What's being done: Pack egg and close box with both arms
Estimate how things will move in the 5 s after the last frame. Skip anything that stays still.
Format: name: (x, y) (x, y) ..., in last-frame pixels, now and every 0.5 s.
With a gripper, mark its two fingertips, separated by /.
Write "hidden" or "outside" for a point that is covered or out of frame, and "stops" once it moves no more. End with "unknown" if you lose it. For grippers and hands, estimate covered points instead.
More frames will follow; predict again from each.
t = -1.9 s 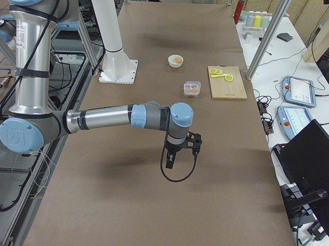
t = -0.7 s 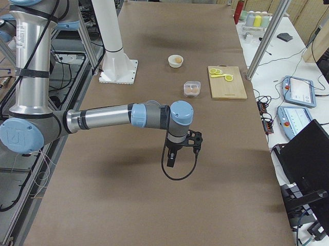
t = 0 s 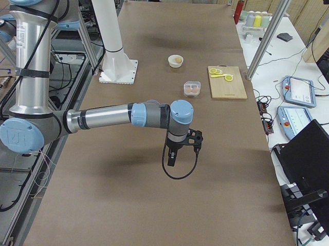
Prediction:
robot's left gripper: outside outside outside (188, 5)/(186, 9) (182, 30)/(178, 34) (178, 46)/(174, 49) (178, 53)/(174, 56) (179, 56)/(175, 59) (178, 58)/(174, 61) (178, 60)/(174, 63) (178, 60)/(174, 64)
robot's right gripper: (173, 147)/(171, 164) (175, 147)/(173, 164) (177, 146)/(176, 163) (177, 140)/(176, 157) (177, 134)/(178, 151) stops

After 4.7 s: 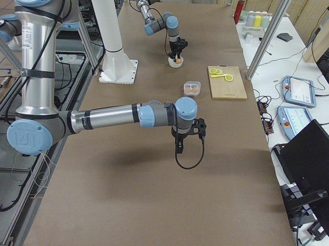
brown egg: (178, 60) (178, 59) (179, 59) (182, 58) (185, 57) (188, 58) (191, 65) (194, 71) (195, 77) (192, 81) (189, 84)
robot's left gripper: (178, 60)/(174, 63) (178, 61)/(174, 64) (178, 59)/(175, 61) (180, 51)/(177, 54) (185, 52)/(181, 55) (189, 61)/(187, 64) (193, 64)/(190, 67) (193, 70)/(191, 73) (194, 75)/(192, 79) (191, 80)/(189, 84) (189, 83)/(186, 87)
robot's right gripper: (177, 134)/(178, 150) (177, 134)/(177, 151) (177, 134)/(177, 151) (177, 134)/(178, 150) (177, 133)/(178, 150) (177, 133)/(178, 150) (177, 133)/(178, 149) (181, 130)/(183, 146) (187, 128)/(189, 144) stops

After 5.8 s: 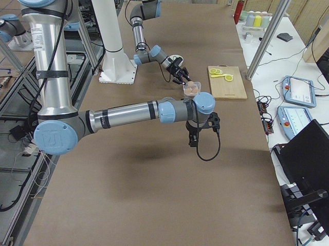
robot's left gripper: (190, 83)/(187, 87) (190, 83)/(187, 86) (190, 82)/(187, 86) (189, 82)/(186, 86) (190, 77)/(183, 85) (210, 58)/(204, 64) (211, 25)/(208, 29) (200, 14)/(200, 19) outside/(201, 6) outside outside
robot's right gripper: (189, 128)/(191, 144) (189, 128)/(191, 144) (189, 127)/(191, 143) (189, 127)/(191, 143) (189, 126)/(191, 142) (194, 124)/(195, 140) (204, 112)/(205, 126) (201, 99)/(202, 110) (193, 102)/(193, 104) (190, 93)/(190, 93) (190, 87)/(190, 87)

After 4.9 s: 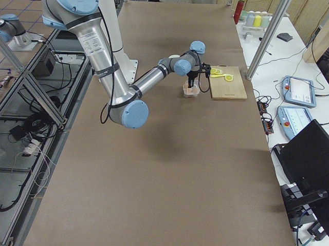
robot's right gripper: (189, 88)/(189, 88) (191, 81)/(191, 81) (205, 90)/(205, 90) (212, 124)/(212, 124) (205, 156)/(205, 157) (200, 157)/(201, 169) (199, 155)/(201, 173) (193, 159)/(194, 177) stops

